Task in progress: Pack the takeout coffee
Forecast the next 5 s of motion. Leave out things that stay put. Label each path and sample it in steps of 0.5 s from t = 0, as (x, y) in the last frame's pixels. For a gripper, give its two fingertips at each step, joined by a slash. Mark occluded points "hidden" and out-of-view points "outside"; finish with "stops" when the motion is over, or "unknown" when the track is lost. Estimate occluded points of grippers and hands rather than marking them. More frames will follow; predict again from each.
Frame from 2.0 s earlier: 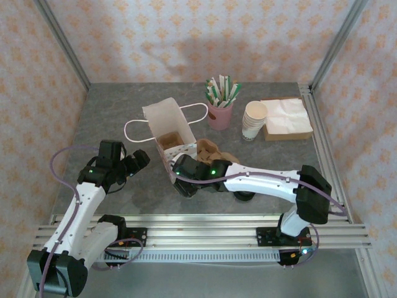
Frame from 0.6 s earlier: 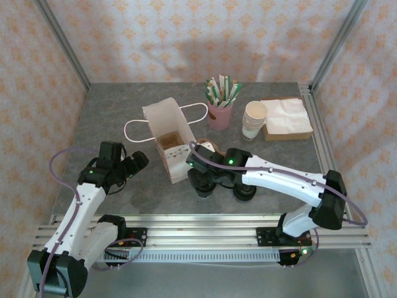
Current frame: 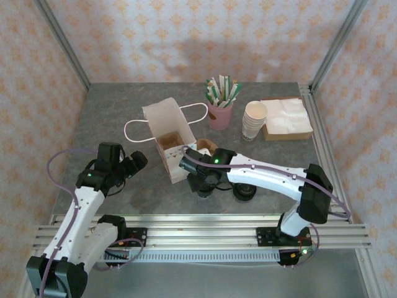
patterned paper bag: (171, 140) (171, 140) (171, 140) (171, 140) (171, 140) (171, 140) (171, 140) (171, 140) (172, 141) (174, 144) (176, 147)
black lidded coffee cup: (204, 188) (204, 188) (204, 188) (204, 187) (202, 183) (203, 177) (199, 164) (192, 146) (180, 130) (176, 127) (179, 134)
robot's left gripper: (127, 173)/(143, 160) (127, 173)/(143, 160) (127, 174)/(143, 161) (127, 174)/(143, 161) (127, 174)/(143, 161) (129, 172)/(146, 160) (129, 169)/(146, 157) (135, 171)/(151, 159) (148, 178)/(163, 167) (159, 181)/(175, 172) (154, 185)/(172, 179)
robot's right gripper: (197, 183)/(216, 176) (197, 183)/(213, 177) (196, 184)/(213, 178) (197, 183)/(212, 178) (200, 178)/(215, 174) (203, 173)/(219, 168) (198, 165)/(214, 159) (196, 149)/(212, 142) (177, 129)/(195, 121) (173, 128)/(190, 120) (177, 136)/(193, 127)

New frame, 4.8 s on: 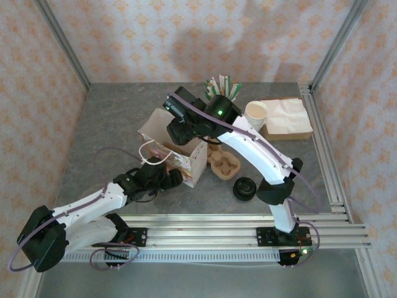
black lidded coffee cup: (179, 132) (180, 136) (182, 141) (183, 144) hidden hidden hidden hidden hidden hidden hidden
robot's left gripper: (162, 184)/(179, 177) (143, 182)/(163, 177) (127, 172)/(150, 167) (111, 167)/(135, 160) (97, 152)/(124, 145) (105, 138)/(133, 133) (115, 132)/(140, 126) (118, 130)/(142, 125) (122, 130)/(146, 124) stops
robot's right gripper: (176, 132)/(193, 124) (179, 139)/(193, 129) (180, 141)/(192, 131) (180, 145)/(191, 134) (184, 150)/(194, 138) (184, 152)/(194, 140) (184, 154)/(193, 142) (184, 156)/(192, 144) (183, 157)/(191, 146) (182, 158)/(190, 147) (181, 159)/(189, 149)

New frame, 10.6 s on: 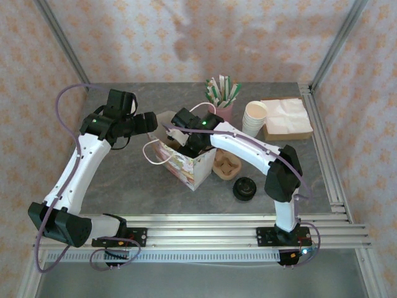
robot's left gripper: (131, 126)/(152, 122) (131, 125)/(150, 122) (132, 125)/(149, 123) (132, 125)/(149, 123) (132, 125)/(149, 123) (131, 125)/(149, 123) (131, 125)/(149, 123) (132, 126)/(150, 123) (132, 126)/(150, 123) (133, 121)/(152, 118) (128, 112)/(153, 108)
robot's right gripper: (182, 162)/(192, 149) (181, 160)/(192, 147) (180, 157)/(192, 144) (182, 158)/(195, 145) (182, 158)/(195, 145) (183, 159)/(196, 146) (182, 157)/(196, 144) (179, 150)/(194, 138) (180, 143)/(196, 132) (185, 126)/(203, 115) (208, 109)/(230, 101)

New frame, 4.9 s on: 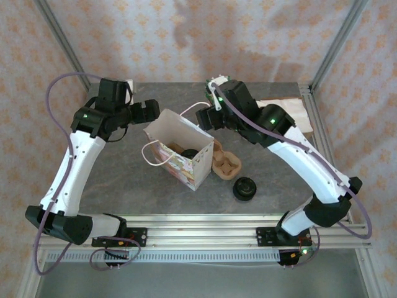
wooden stir stick: hidden (231, 91) hidden hidden hidden hidden hidden (219, 92) (197, 102) (170, 125) (171, 146)
robot's left gripper: (130, 113)/(154, 109) (104, 112)/(132, 107) (108, 123)/(135, 119) (112, 131)/(137, 127) (114, 135)/(138, 131) stops
robot's right gripper: (202, 113)/(224, 104) (233, 95)/(253, 94) (232, 92)/(246, 93) (228, 92)/(238, 92) (221, 85)/(230, 85) (220, 88)/(226, 88) (226, 84)/(226, 84) (226, 65)/(226, 65) (206, 89)/(206, 89) (174, 108)/(176, 107) (172, 114)/(184, 108)

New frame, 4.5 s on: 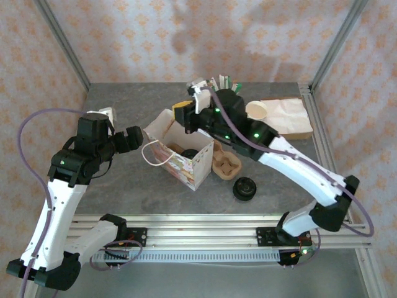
wooden stir stick: (170, 125) (171, 146) (171, 146) (171, 146) (171, 146) (171, 146) (171, 146) (171, 146) (171, 146) hidden hidden
white paper napkin: (287, 116) (287, 116) (287, 116) (287, 116) (287, 116) (277, 111) (253, 98) (230, 85) (208, 83) (191, 99) (173, 115)
robot's left gripper: (113, 137)/(137, 132) (113, 138)/(137, 132) (114, 138)/(138, 132) (117, 139)/(141, 134) (119, 141)/(143, 137) (119, 141)/(143, 137) (119, 141)/(143, 137) (120, 141)/(143, 137) (125, 140)/(148, 135) (129, 139)/(151, 134) (130, 139)/(152, 134)
robot's right gripper: (174, 108)/(176, 107) (173, 113)/(185, 107) (271, 72)/(283, 76) (284, 103)/(291, 107) (283, 112)/(290, 115) (284, 117)/(285, 118) (293, 103)/(293, 103) (275, 78)/(275, 78) (185, 97)/(185, 97) (159, 120)/(159, 120) (171, 122)/(171, 122)

